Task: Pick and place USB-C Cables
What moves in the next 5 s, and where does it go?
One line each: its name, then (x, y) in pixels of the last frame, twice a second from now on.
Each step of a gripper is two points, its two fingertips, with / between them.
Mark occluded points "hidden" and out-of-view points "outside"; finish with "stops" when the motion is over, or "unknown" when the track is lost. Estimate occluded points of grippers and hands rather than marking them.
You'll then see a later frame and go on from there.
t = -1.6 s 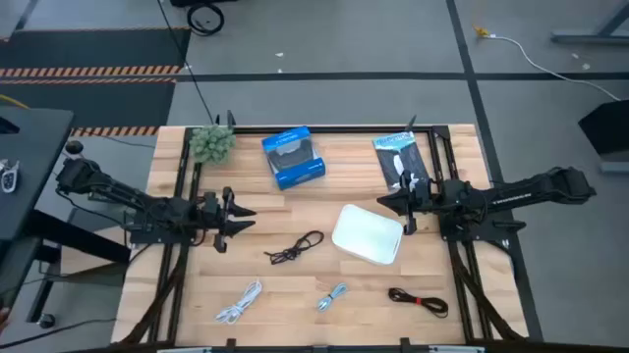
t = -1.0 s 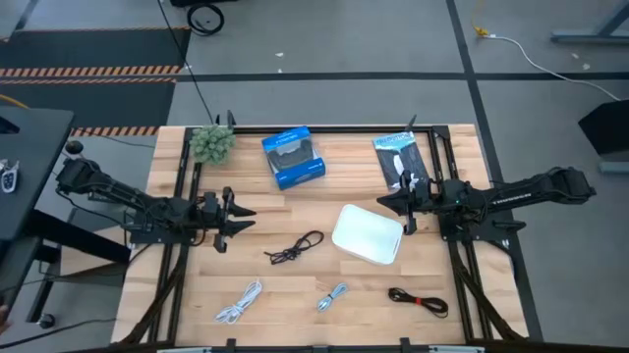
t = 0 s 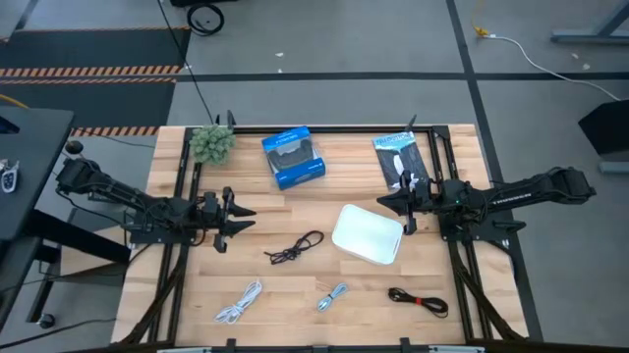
robot's right gripper: (377, 199)/(377, 199) (377, 199)/(377, 199) (377, 199)/(377, 199) (387, 187)/(387, 187) (388, 211)/(388, 210) (366, 271)/(366, 271) (390, 293)/(390, 293) (422, 303)/(422, 301) (420, 307)/(421, 293) stops

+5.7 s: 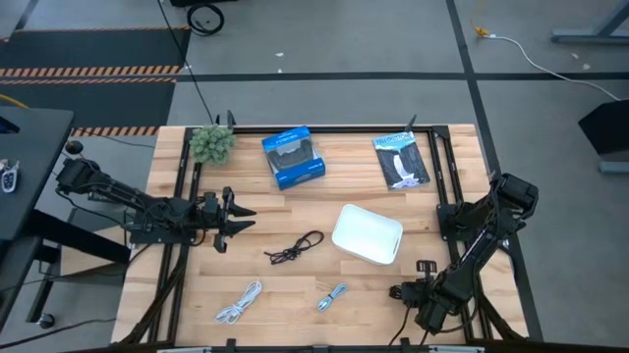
black cable with red tie: (419, 300) (401, 295) (368, 260) (369, 244) (370, 234) stops
robot's right gripper: (420, 298)/(420, 295) (401, 292)/(400, 288) (368, 259)/(368, 255) (364, 238)/(364, 234) (369, 237)/(369, 234) (372, 235)/(372, 231) (374, 241)/(375, 232) (355, 248)/(355, 236) (335, 297)/(331, 284) (335, 308)/(327, 295) (336, 303)/(329, 293)

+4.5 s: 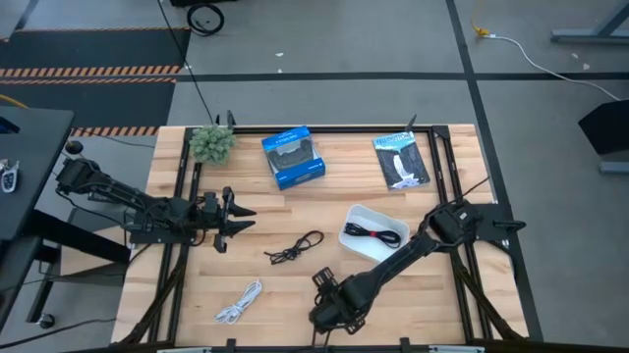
small light blue cable: hidden hidden hidden hidden (352, 228) (365, 217) (383, 204) (389, 209) (384, 227) (375, 233) (372, 238)
robot's right gripper: (335, 308)/(327, 295) (336, 303)/(329, 293) (334, 295)/(333, 293) (335, 277)/(335, 275) (353, 238)/(352, 236) (378, 218)/(378, 216) (391, 208)/(391, 205) (397, 214)/(397, 212) (391, 234)/(392, 232) (383, 240)/(383, 238) (377, 241)/(377, 240)

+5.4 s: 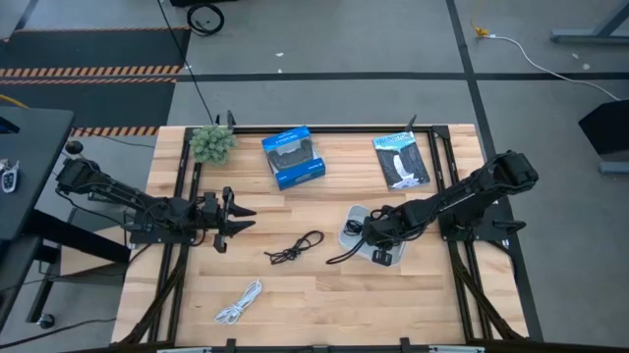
loosely bundled black cable: (295, 248) (295, 248) (295, 248) (295, 248) (295, 248) (295, 248) (297, 245) (307, 229) (333, 216) (352, 221) (363, 227)
robot's right gripper: (376, 243)/(377, 240) (374, 244)/(375, 240) (373, 241)/(375, 231) (342, 250)/(342, 238) (310, 267)/(304, 251) (298, 262)/(292, 245) (297, 255)/(295, 249) (309, 236)/(308, 231) (345, 223)/(345, 218) (359, 233)/(359, 229) (367, 235)/(368, 231)

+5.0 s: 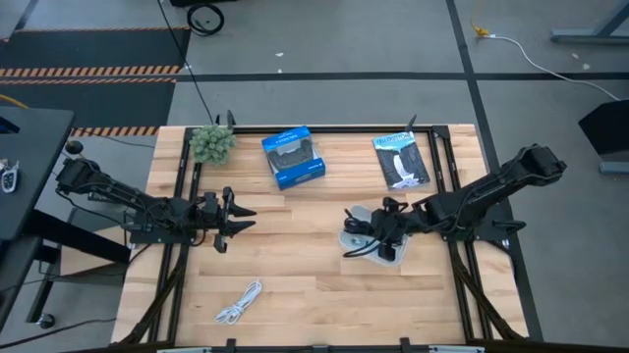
robot's left gripper: (257, 214)/(256, 222) (257, 214)/(256, 222) (257, 214)/(256, 222) (257, 214)/(256, 222) (257, 214)/(256, 222) (257, 214)/(256, 222) (257, 214)/(256, 222) (257, 214)/(256, 222) (257, 214)/(256, 222) (257, 214)/(256, 221) (254, 193)/(256, 200)
robot's right gripper: (367, 235)/(368, 231) (373, 228)/(374, 224) (374, 228)/(376, 223) (371, 232)/(374, 223) (371, 237)/(374, 227) (371, 217)/(375, 206) (372, 232)/(375, 222) (368, 224)/(371, 214) (359, 236)/(361, 224) (350, 236)/(350, 223) (341, 225)/(342, 211)

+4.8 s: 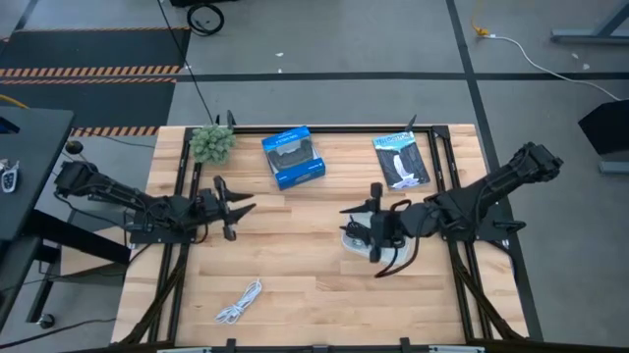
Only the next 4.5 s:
white cable: (240, 303) (240, 303) (240, 303) (240, 303) (240, 303) (240, 303) (240, 303) (253, 293) (275, 277) (304, 258)
robot's left gripper: (254, 196)/(256, 204) (254, 196)/(254, 202) (256, 237)/(254, 243) (236, 267)/(237, 273) (230, 282)/(233, 289) (235, 293)/(241, 307) (236, 296)/(240, 308) (241, 297)/(242, 299) (255, 293)/(255, 293) (305, 257)/(305, 257)
robot's right gripper: (340, 226)/(341, 213) (342, 227)/(343, 213) (342, 208)/(344, 195) (343, 211)/(345, 197) (342, 209)/(345, 195) (341, 211)/(344, 197) (342, 213)/(344, 199) (342, 213)/(344, 199) (342, 213)/(344, 200) (358, 219)/(361, 205)

